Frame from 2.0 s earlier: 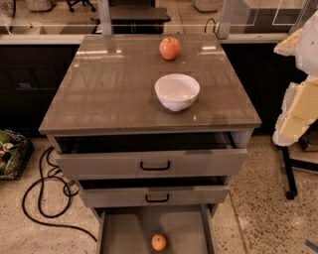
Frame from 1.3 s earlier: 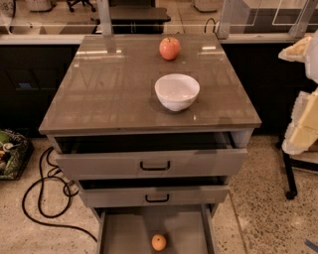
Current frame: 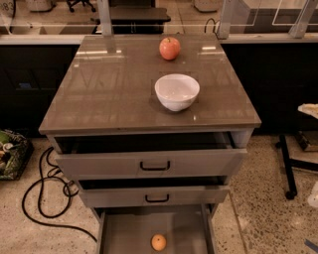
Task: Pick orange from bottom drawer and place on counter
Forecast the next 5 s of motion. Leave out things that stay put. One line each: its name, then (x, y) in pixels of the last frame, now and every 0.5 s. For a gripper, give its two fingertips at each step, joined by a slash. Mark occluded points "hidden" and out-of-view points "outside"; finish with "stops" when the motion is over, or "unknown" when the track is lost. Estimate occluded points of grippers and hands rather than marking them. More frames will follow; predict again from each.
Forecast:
robot gripper: (298, 109)/(312, 204) (295, 125)/(307, 216) (288, 146)/(298, 234) (284, 151)/(295, 238) (272, 157)/(280, 240) (256, 164)/(260, 240) (242, 174)/(244, 247) (231, 184)/(229, 252) (226, 193)/(223, 252) (225, 201)/(222, 252) (224, 211)/(220, 252)

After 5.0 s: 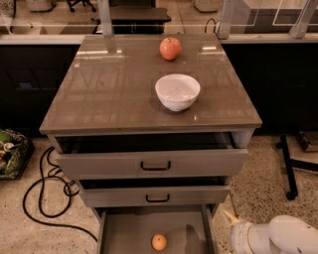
robot gripper: (224, 211)/(220, 252) (212, 215)/(210, 252) (201, 212)/(200, 252) (192, 210)/(192, 252) (187, 213)/(187, 252) (181, 214)/(181, 252) (175, 215)/(176, 252) (173, 216)/(174, 252) (167, 217)/(168, 252) (163, 217)/(166, 252) (160, 218)/(163, 252)

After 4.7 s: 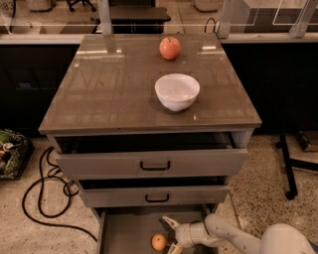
orange: (158, 243) (158, 243) (158, 243) (158, 243) (158, 243) (158, 243) (160, 244) (165, 246) (174, 248) (183, 248) (191, 245)
robot gripper: (162, 217)/(165, 252) (159, 219)/(162, 252) (158, 222)/(160, 252) (156, 227)/(157, 252) (153, 233)/(153, 252) (153, 233)/(152, 251) (155, 234)/(154, 252) (160, 236)/(158, 252) (169, 237)/(166, 252) (178, 237)/(174, 252) (187, 233)/(182, 251)

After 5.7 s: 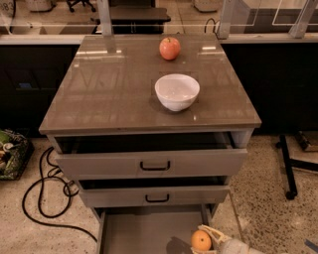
orange: (201, 241) (205, 231) (215, 222) (228, 213) (238, 202) (246, 194) (253, 183) (258, 169) (263, 156) (257, 136) (241, 121)
robot gripper: (199, 227)/(192, 249) (202, 218)/(194, 238) (213, 208)/(204, 227) (227, 198)/(217, 217) (237, 187)/(226, 204) (244, 178)/(233, 198) (251, 166)/(238, 186) (256, 152)/(243, 173) (262, 139)/(247, 159) (256, 119)/(241, 140) (239, 104)/(224, 126)

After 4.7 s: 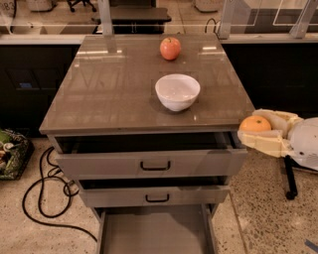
orange: (255, 130) (234, 117) (222, 110) (203, 92) (181, 81) (159, 75) (142, 70) (125, 69) (118, 69) (112, 71) (105, 74)
robot gripper: (254, 113)/(238, 134) (231, 100)/(217, 122) (218, 93)/(205, 116) (199, 76)/(187, 98) (178, 65)/(165, 86) (157, 59)/(143, 78) (139, 55)/(126, 72) (123, 54)/(109, 71) (116, 54)/(102, 71) (109, 57)/(96, 73) (102, 61)/(90, 75)

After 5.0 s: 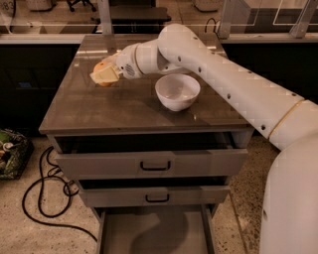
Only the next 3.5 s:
orange: (105, 74) (101, 76) (97, 78) stops
robot gripper: (102, 61)/(90, 75) (98, 62)/(86, 77) (94, 65)/(82, 79) (92, 66)/(81, 80) (91, 66)/(79, 80) (91, 66)/(80, 81) (92, 65)/(80, 84) (98, 58)/(77, 95)

